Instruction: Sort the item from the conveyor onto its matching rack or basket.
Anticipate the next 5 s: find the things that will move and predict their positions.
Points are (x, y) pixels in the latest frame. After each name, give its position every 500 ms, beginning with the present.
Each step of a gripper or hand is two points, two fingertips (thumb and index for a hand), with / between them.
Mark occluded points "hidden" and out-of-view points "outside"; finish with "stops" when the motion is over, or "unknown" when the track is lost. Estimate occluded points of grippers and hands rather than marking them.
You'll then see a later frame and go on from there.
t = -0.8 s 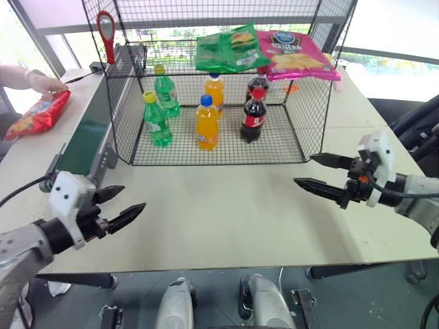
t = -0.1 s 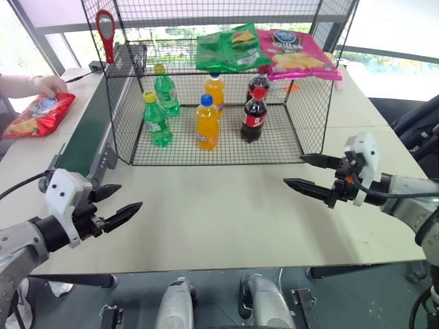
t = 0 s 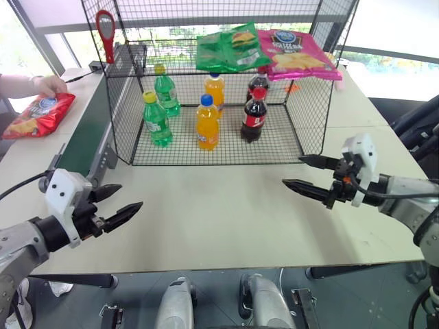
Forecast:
red chip bag: (40, 117) (69, 86) (97, 55) (119, 42) (115, 61) (106, 77) (95, 97) (86, 118) (81, 124) (65, 118) (48, 134)
left gripper: (122, 186)/(143, 202) (117, 183)/(139, 198) (111, 180)/(135, 193) (109, 178)/(133, 192) (100, 175)/(126, 189) (19, 155)/(45, 165) (33, 134)/(48, 151) (43, 127)/(52, 147) (53, 138)/(56, 145) (41, 124)/(43, 129) (19, 133)/(21, 138)
right gripper: (298, 158)/(282, 181) (294, 157)/(278, 179) (290, 156)/(274, 178) (287, 155)/(272, 177) (284, 156)/(268, 178) (259, 154)/(246, 182) (259, 161)/(246, 190) (261, 163)/(247, 192) (262, 161)/(248, 190) (264, 158)/(249, 186) (265, 148)/(250, 175)
human hand: (55, 97)/(67, 93) (75, 67)/(86, 62) (94, 37)/(105, 30) (111, 24)/(123, 19) (29, 101)/(37, 95) outside outside outside outside outside outside

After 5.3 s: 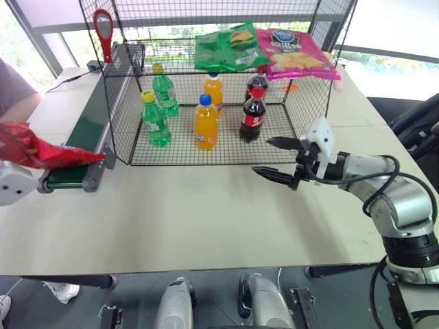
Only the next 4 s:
red chip bag: (38, 147) (47, 147) (53, 165) (61, 140) (134, 82) (168, 38) (147, 43) stops
left gripper: (5, 143)/(8, 149) (14, 147)/(17, 152) (25, 165)/(27, 171) (50, 153)/(52, 158) (120, 94)/(121, 99) (154, 41)/(157, 45) (142, 41)/(144, 46) (133, 27)/(145, 55) (134, 56)/(147, 64)
right gripper: (266, 141)/(251, 168) (266, 143)/(250, 170) (266, 143)/(251, 170) (272, 140)/(256, 167) (296, 123)/(277, 151) (317, 106)/(289, 138) (318, 113)/(290, 142) (316, 115)/(287, 143) (308, 119)/(282, 147)

